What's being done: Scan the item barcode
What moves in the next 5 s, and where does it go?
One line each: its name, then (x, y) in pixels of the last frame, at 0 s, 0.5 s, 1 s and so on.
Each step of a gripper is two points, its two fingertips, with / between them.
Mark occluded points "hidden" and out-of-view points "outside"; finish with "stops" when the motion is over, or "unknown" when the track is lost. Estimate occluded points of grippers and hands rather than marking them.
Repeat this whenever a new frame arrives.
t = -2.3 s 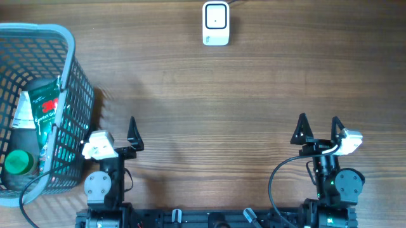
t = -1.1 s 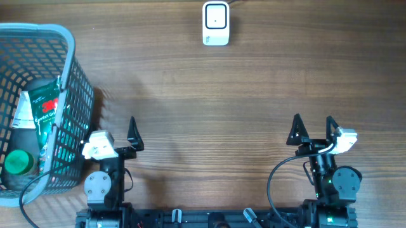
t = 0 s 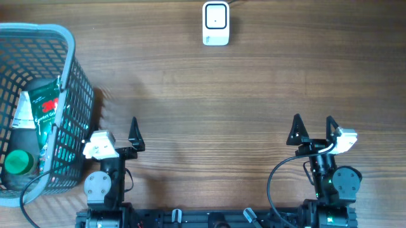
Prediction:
robot's left gripper: (98, 123)/(132, 119) (98, 120)/(134, 118) (91, 97)/(127, 93) (95, 99)/(130, 93) (87, 96)/(124, 89) (17, 73)/(60, 48) outside/(31, 42) (1, 148)/(13, 111) (17, 177)/(22, 145) (30, 176)/(32, 160) (21, 177)/(22, 144)

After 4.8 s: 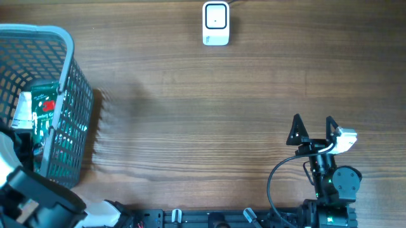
jar with green lid: hidden hidden hidden hidden (108, 87) (197, 118) stops
green 3M gloves pack: (47, 128) (47, 128) (47, 128) (46, 128) hidden (45, 129) hidden (45, 129) (45, 128) (38, 111) (27, 85)
robot's left gripper: (28, 170)/(29, 156) (10, 186)/(11, 152) (20, 182)/(21, 152) (9, 154)/(11, 132) (135, 85)/(150, 72) (180, 123)/(209, 121) outside/(6, 69) (45, 132)/(70, 109) (57, 132)/(73, 124) (27, 104)/(35, 99) (25, 86)/(25, 86)

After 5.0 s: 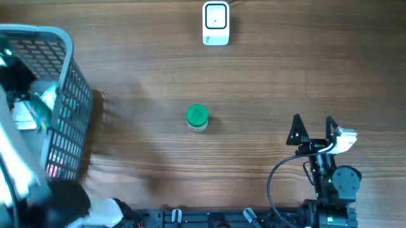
jar with green lid: (197, 118) (197, 118) (197, 118) (197, 118) (197, 118) (197, 118) (197, 118) (197, 118) (197, 120) (199, 123) (200, 127)
green 3M gloves pack: (27, 85) (187, 47) (249, 84) (244, 92) (244, 92) (244, 92) (244, 92) (244, 92) (244, 92) stops
light teal packet: (53, 100) hidden (53, 100) (53, 100) hidden (53, 100) (53, 100) (44, 85) (53, 68) (109, 83) (165, 98)
robot's left gripper: (25, 86)/(25, 86) (188, 48)/(188, 48) (249, 86)/(250, 87) (230, 62)/(265, 78) outside/(20, 57) (43, 110)/(56, 84) (53, 116)/(63, 97) (49, 104)/(50, 103) (120, 64)/(121, 63) (177, 97)/(178, 97) (172, 98)/(201, 100)

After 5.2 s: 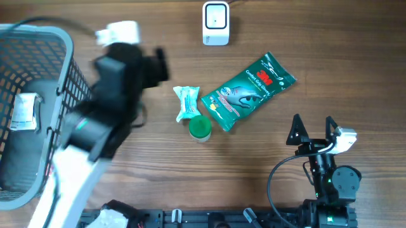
small red and white pack: (54, 167) (54, 167) (56, 165) (105, 148) (185, 123) (141, 160) (139, 163) (140, 165) (141, 166) hidden hidden
robot's left gripper: (121, 55)/(161, 50) (9, 151)/(8, 114) (57, 159)/(59, 150) (17, 116)/(17, 116) (167, 64)/(167, 64) (204, 87)/(205, 87) (129, 118)/(161, 106) (127, 168)/(151, 147) (137, 179)/(155, 156) (144, 157)/(149, 152) (222, 137)/(230, 134)

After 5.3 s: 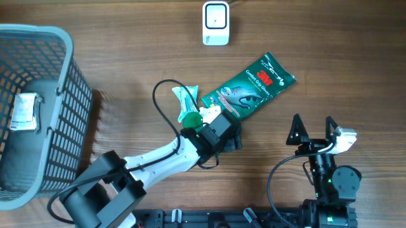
white packet: (25, 111) (25, 111) (25, 111) (25, 111) hidden hidden (32, 109) (31, 109) (56, 98) (119, 69) (230, 113)
robot's left gripper: (217, 140)/(238, 136) (187, 84)/(225, 77) outside (16, 138)/(17, 119) (21, 124)/(21, 124) (43, 115)/(43, 115) (8, 102)/(36, 82) (21, 114)/(48, 96) (38, 106)/(41, 104) (63, 51)/(68, 49) (252, 117)/(258, 118)

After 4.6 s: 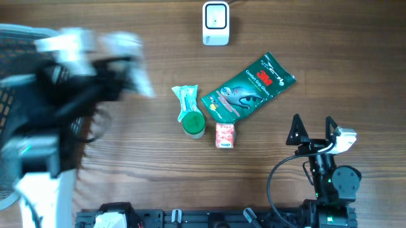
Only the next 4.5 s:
white packet: (131, 63) (255, 126) (261, 133) (261, 133) (261, 133) (261, 133) (261, 133) (261, 134) (249, 126) (233, 114)
robot's left gripper: (132, 61)/(138, 60) (248, 119)/(266, 119) outside outside/(20, 116) outside outside/(26, 185) (68, 118)/(111, 111) (78, 120)/(115, 111) (98, 124)/(132, 119) (108, 145)/(139, 139)
robot's right gripper: (296, 115)/(326, 117) (296, 115)/(326, 117) (296, 115)/(326, 117) (281, 121)/(293, 122) (266, 154)/(277, 162) (289, 95)/(321, 98) (246, 121)/(273, 107) (244, 137)/(266, 124) (242, 134)/(252, 131) (220, 101)/(230, 100)

